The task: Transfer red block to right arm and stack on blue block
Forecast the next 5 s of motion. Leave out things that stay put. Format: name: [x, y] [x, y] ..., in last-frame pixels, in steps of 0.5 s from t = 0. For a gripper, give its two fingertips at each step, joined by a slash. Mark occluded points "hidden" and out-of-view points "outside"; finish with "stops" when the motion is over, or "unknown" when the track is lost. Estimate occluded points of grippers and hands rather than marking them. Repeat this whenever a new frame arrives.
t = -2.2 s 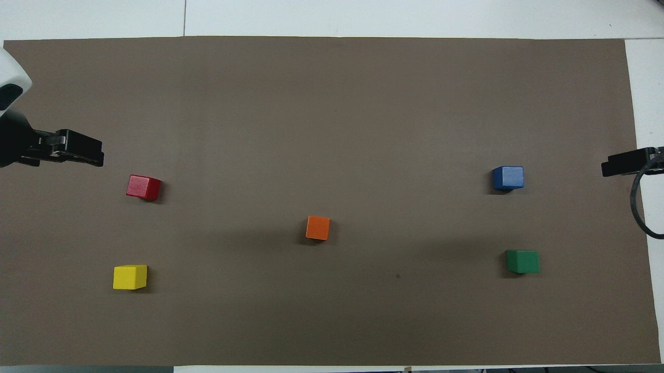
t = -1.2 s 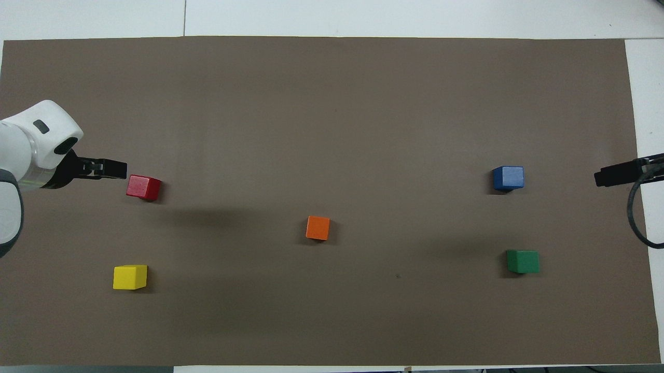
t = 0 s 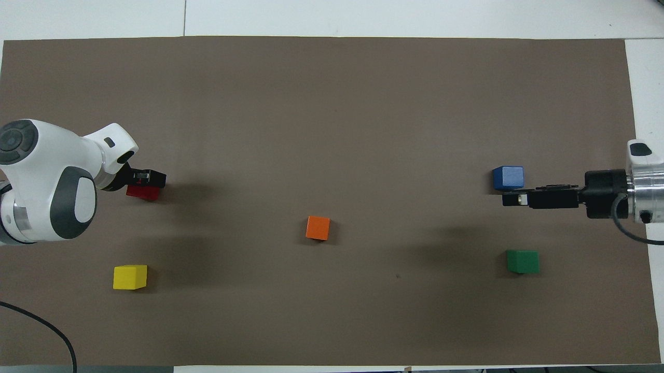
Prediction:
red block: [143, 188] [143, 188] [140, 178] [265, 222] [337, 222] [340, 246] [351, 254] [350, 254] [350, 254] [352, 252] [367, 234]
robot's left gripper: [158, 182]/[121, 180] [153, 184]/[132, 185] [147, 164]/[122, 180] [270, 202]/[251, 234] [341, 202]/[339, 238] [335, 230]/[341, 264] [345, 238]/[350, 271] [345, 237]/[351, 271] [344, 238]/[350, 271] [330, 226]/[341, 284] [236, 175]/[238, 230]
robot's right gripper: [511, 195]/[502, 199] [470, 195]/[483, 193] [420, 201]/[451, 191] [388, 221]/[427, 208] [358, 251]/[400, 242] [343, 244]/[387, 240] [330, 251]/[373, 247] [329, 256]/[366, 252] [334, 256]/[362, 253] [336, 255]/[364, 252] [351, 237]/[377, 232]

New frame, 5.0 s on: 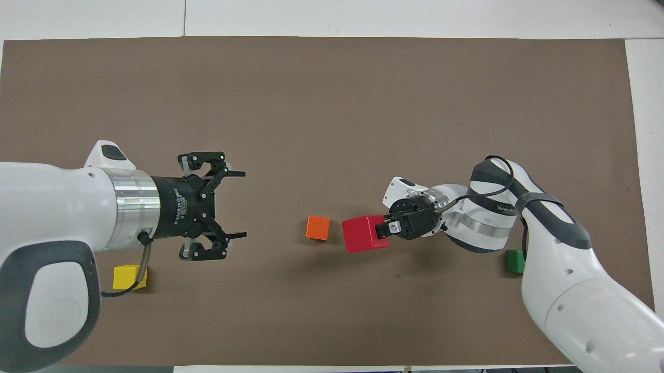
red block: [365, 234] [433, 206] [502, 197] [538, 186] [545, 168] [535, 168] [528, 174] [522, 173] stops
robot's left gripper: [238, 175]/[240, 231] [155, 166]/[127, 207] [113, 176]/[63, 195] [93, 145]/[39, 157] [90, 157]/[31, 164] [98, 172]/[40, 178] [95, 176]/[36, 182] [99, 176]/[40, 181] [99, 169]/[39, 174] [95, 168]/[36, 173] [100, 164]/[42, 170]
robot's right gripper: [350, 237]/[376, 233] [415, 208]/[436, 201] [506, 205]/[508, 201] [552, 183]/[528, 188] [562, 154]/[532, 159] [542, 166]/[516, 171] [542, 168]/[517, 172] [532, 168]/[509, 172] [530, 170]/[506, 173] [540, 167]/[501, 172] [579, 145]/[533, 153]

